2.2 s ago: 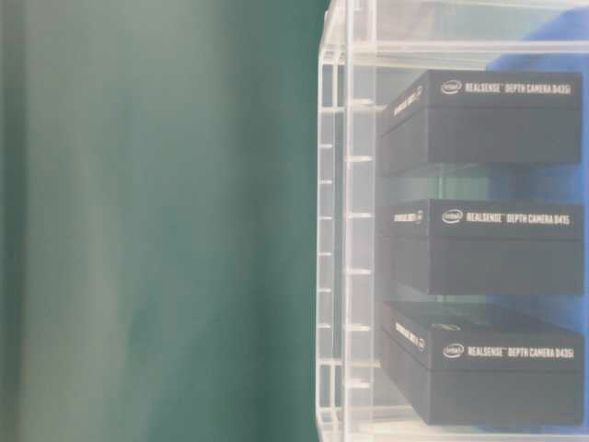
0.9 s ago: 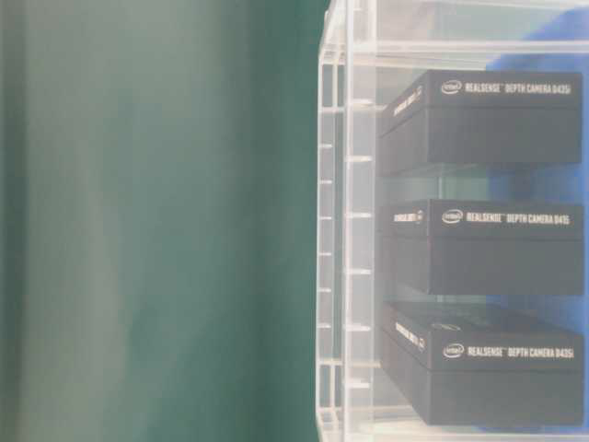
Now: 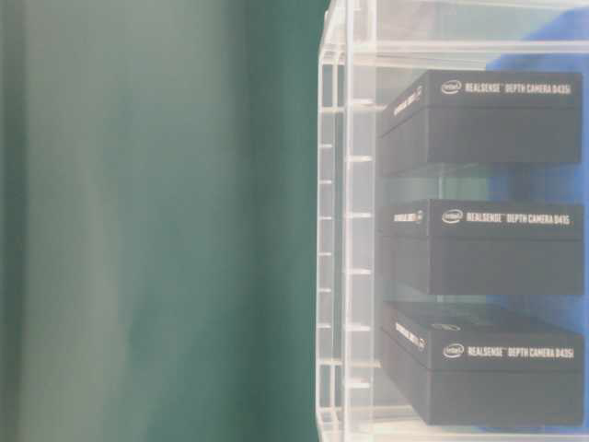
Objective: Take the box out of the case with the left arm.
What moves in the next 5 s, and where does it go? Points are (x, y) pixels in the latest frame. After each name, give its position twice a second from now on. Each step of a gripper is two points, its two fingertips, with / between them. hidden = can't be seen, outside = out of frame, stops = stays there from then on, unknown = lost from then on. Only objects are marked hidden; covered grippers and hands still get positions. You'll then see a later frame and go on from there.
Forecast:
robot's left gripper: outside outside outside outside outside outside outside outside outside outside/(242, 363) (269, 338)/(253, 236)

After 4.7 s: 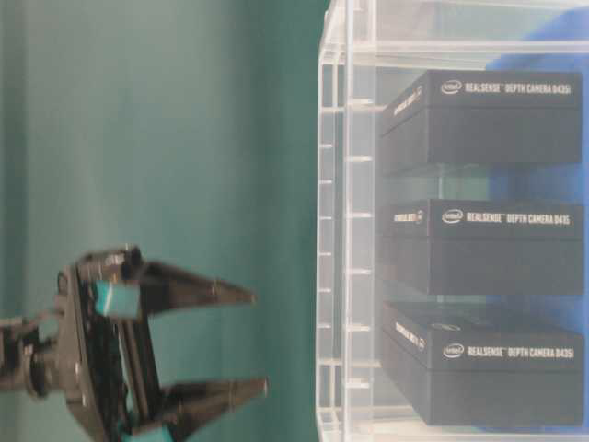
robot's left gripper: (259, 391)/(245, 291) (289, 301)/(273, 198) (308, 281)/(294, 176) (309, 280)/(294, 175) (313, 281)/(300, 175) (321, 284)/(309, 178) (358, 298)/(351, 192) (388, 292)/(377, 186) (401, 291)/(389, 186) (432, 302)/(421, 196) (449, 303)/(441, 196)

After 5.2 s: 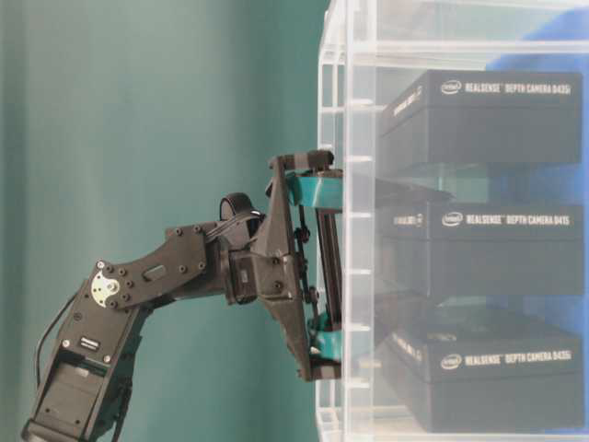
black RealSense D415 box: (480, 249) (470, 244) (426, 241) (369, 238) (273, 233) (220, 240) (220, 240) (220, 241) (218, 239) (187, 244) (148, 276)
robot's left gripper: (449, 296)/(441, 200) (444, 273)/(437, 203) (427, 284)/(423, 214) (325, 261)/(319, 191) (239, 256)/(231, 186) (210, 265)/(202, 196) (210, 267)/(203, 197) (210, 267)/(203, 197) (205, 266)/(198, 194) (182, 284)/(172, 190) (142, 341)/(128, 201)

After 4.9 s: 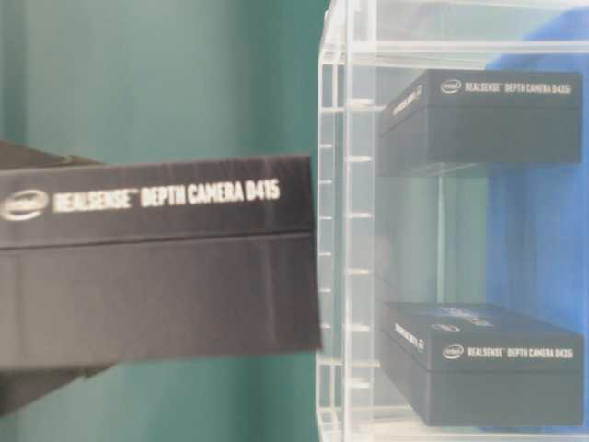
black RealSense D415 box: (152, 263) (138, 313) (405, 345) (537, 311) (563, 312) (570, 295) (569, 283) (568, 274) (566, 265) stops
robot's left gripper: (155, 316)/(143, 191) (126, 375)/(111, 216) (318, 386)/(310, 234) (587, 365)/(571, 217) outside outside outside (463, 389)/(426, 184) (269, 353)/(231, 179) (236, 419)/(193, 240) outside

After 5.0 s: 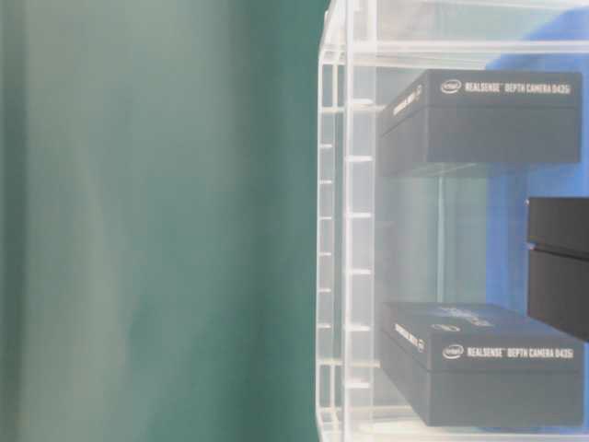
robot's left gripper: outside outside outside outside outside outside outside/(208, 401) (234, 413)/(222, 306) (247, 402)/(236, 295) (262, 395)/(250, 289) (269, 393)/(259, 289)

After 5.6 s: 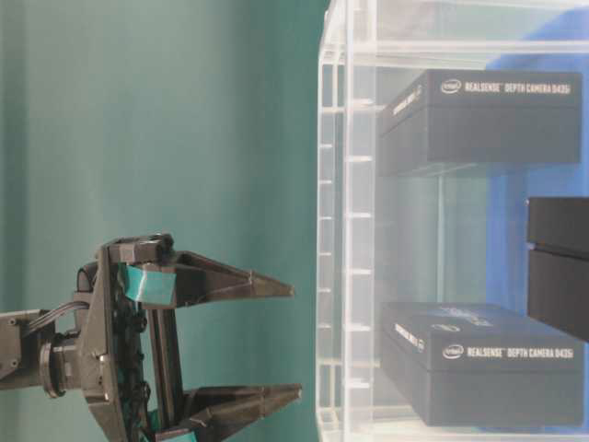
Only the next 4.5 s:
black RealSense D435i box: (481, 364) (481, 364) (481, 364) (481, 362) (481, 360) (479, 364) (481, 367) (455, 371) (429, 375) (353, 374)
robot's left gripper: (290, 392)/(282, 286) (320, 397)/(312, 291) (372, 413)/(366, 307) (405, 400)/(391, 294) (416, 411)/(404, 305) (425, 420)/(414, 315) (423, 399)/(416, 329) (421, 398)/(416, 328) (403, 405)/(399, 334) (278, 401)/(270, 331)

